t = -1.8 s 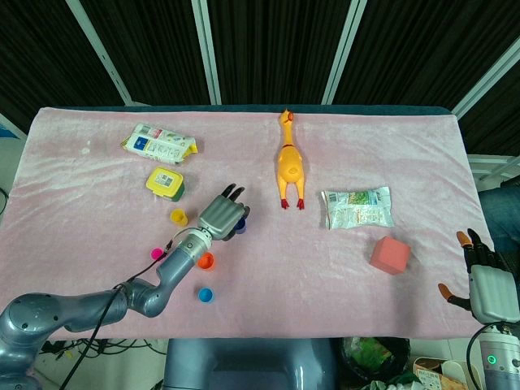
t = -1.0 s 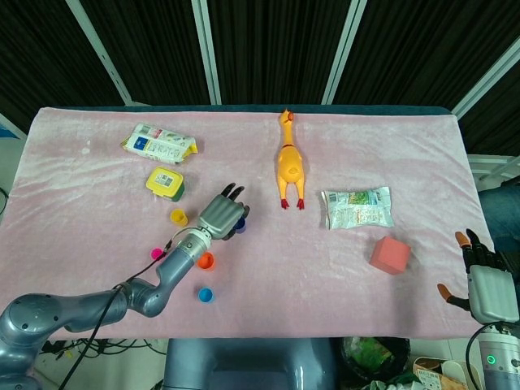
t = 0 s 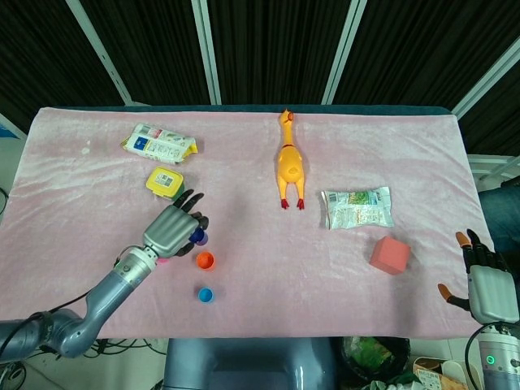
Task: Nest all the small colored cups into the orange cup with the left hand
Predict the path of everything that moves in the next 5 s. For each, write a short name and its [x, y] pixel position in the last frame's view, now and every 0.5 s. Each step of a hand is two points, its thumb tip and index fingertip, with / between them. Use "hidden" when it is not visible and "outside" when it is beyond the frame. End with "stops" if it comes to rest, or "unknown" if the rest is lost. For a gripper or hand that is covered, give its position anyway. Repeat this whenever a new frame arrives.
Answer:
dark blue cup: [198, 236] [197, 252] [201, 255] [206, 258] stops
yellow cup: hidden [179, 217] [179, 217] [179, 217] [179, 217] [179, 217] [179, 217] [179, 217] [179, 217] [190, 219] [203, 242]
left robot hand: [193, 245]/[204, 227] [192, 259]/[203, 244] [195, 262]/[207, 248] [201, 266]/[213, 251] [197, 266]/[221, 236] [187, 242]/[206, 213] [178, 224]/[192, 197] [176, 227]/[187, 205] [177, 223]/[185, 207] [187, 225]/[194, 210] [198, 248]/[209, 234]

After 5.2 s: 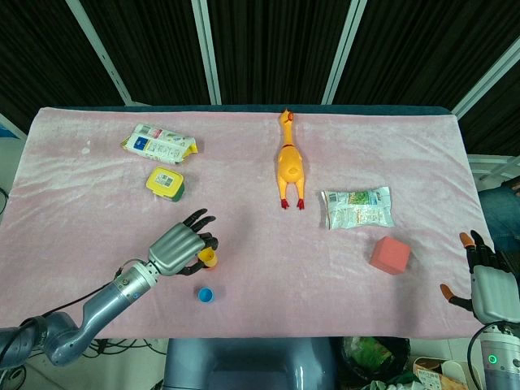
light blue cup: [206, 295] [206, 295] [206, 295] [206, 295] [206, 295] [206, 295] [206, 295] [208, 295] [211, 291] [214, 274] [208, 257]
left robot hand: [202, 262]/[214, 249] [202, 262]/[213, 247] [200, 264]/[216, 244] [198, 274]/[222, 247] [197, 289]/[222, 263] [196, 304]/[221, 280] [197, 305]/[218, 287] [201, 300]/[216, 289] [205, 295]/[219, 285] [208, 279]/[221, 266] [202, 262]/[213, 249]

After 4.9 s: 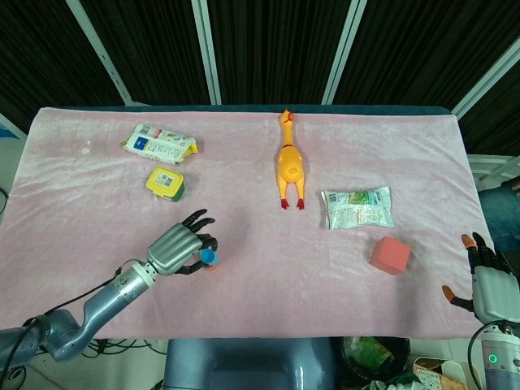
pink cup: hidden hidden hidden hidden [159, 255] [159, 255] [157, 253] [172, 254] [196, 256] [198, 257] [207, 258]
left robot hand: [203, 262]/[214, 249] [198, 261]/[209, 248] [195, 267]/[212, 245] [181, 267]/[204, 236] [153, 264]/[170, 236] [156, 265]/[168, 245] [156, 260]/[162, 246] [172, 262]/[177, 248] [195, 263]/[201, 250] [198, 263]/[205, 251] [182, 269]/[210, 224]

